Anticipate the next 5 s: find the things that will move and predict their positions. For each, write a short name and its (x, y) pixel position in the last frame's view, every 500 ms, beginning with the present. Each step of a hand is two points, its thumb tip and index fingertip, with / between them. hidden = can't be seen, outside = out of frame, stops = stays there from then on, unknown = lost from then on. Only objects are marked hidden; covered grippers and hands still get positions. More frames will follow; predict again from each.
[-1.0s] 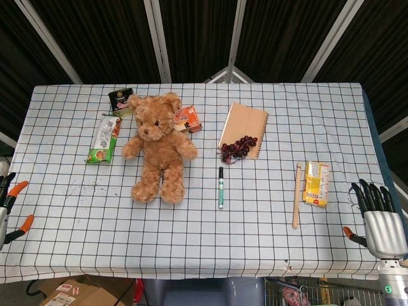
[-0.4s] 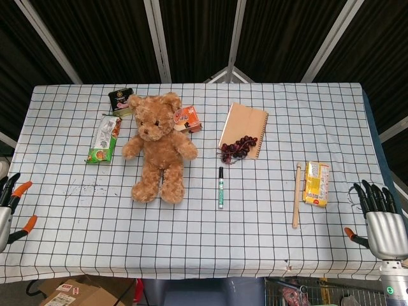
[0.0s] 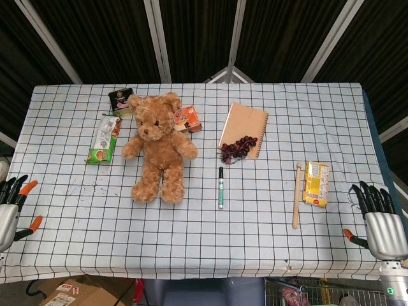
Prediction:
left robot hand: (41, 216)/(37, 182) (86, 192)/(82, 161) (119, 173)/(115, 149) (136, 163)/(132, 143) (136, 156)/(134, 140) (129, 150)/(130, 141) (127, 150)/(128, 142) (130, 150)/(131, 141) (130, 150)/(130, 142) (131, 152)/(130, 139) (108, 171)/(107, 154)
right robot hand: (344, 229)/(353, 185) (345, 228)/(354, 184) (348, 227)/(358, 183) stops

